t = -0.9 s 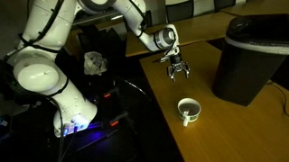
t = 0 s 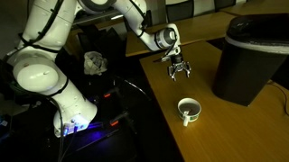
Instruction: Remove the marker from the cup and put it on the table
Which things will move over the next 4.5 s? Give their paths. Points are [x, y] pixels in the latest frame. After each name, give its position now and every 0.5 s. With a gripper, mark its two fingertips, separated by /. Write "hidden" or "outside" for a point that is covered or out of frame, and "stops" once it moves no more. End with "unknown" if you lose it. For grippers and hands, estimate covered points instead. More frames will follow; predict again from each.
white marker: [187, 112] [187, 112] [187, 112] [187, 112] [187, 112] [187, 111] [187, 104] [185, 96] [180, 84] [177, 82]
gripper: [176, 81]/[187, 78] [183, 87]/[198, 86] [180, 90]/[192, 92] [181, 97]/[194, 101] [182, 103]/[194, 107] [182, 109]/[191, 113] [187, 109]/[190, 110] [185, 97]/[189, 98] [179, 84]/[183, 85] [176, 84]/[179, 83]

